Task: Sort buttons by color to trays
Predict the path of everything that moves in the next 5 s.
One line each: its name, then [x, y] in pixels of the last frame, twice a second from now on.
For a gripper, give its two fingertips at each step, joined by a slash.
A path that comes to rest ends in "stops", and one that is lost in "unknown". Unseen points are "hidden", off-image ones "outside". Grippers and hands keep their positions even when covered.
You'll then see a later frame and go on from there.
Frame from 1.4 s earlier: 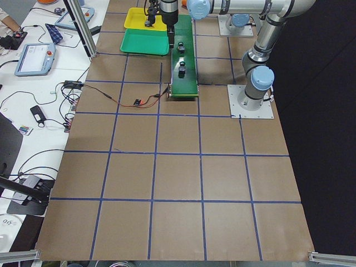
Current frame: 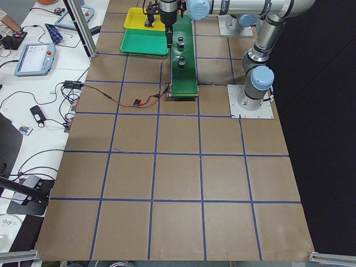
black push button with green cap: [181, 42] [181, 41] [180, 39] [180, 37] hidden hidden hidden [149, 41] stops
black push button with green cap: [182, 62] [182, 60] [182, 58] [181, 56] [181, 54] [181, 52] [181, 50] [181, 48] [181, 46] [181, 44] [181, 42]
robot's right gripper: [171, 23]/[182, 19] [170, 33]/[181, 29] [174, 38]/[184, 33] [175, 39]/[185, 35] [175, 38]/[179, 36] [159, 32]/[163, 31] [151, 33]/[159, 32] [163, 30]/[174, 27] [171, 36]/[182, 32] [174, 39]/[185, 35] [176, 42]/[187, 38]

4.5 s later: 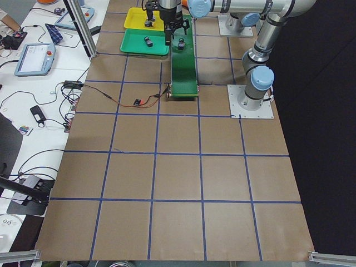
black push button with green cap: [181, 44] [181, 42] [179, 40] [173, 37] [164, 40] [155, 43] stops
robot's right gripper: [174, 40]/[186, 36] [177, 42]/[188, 38] [178, 43]/[185, 40] [170, 38]/[175, 37] [155, 29]/[158, 29] [150, 25]/[157, 24] [160, 21]/[167, 16] [175, 14]/[177, 6] [186, 2]/outside outside outside

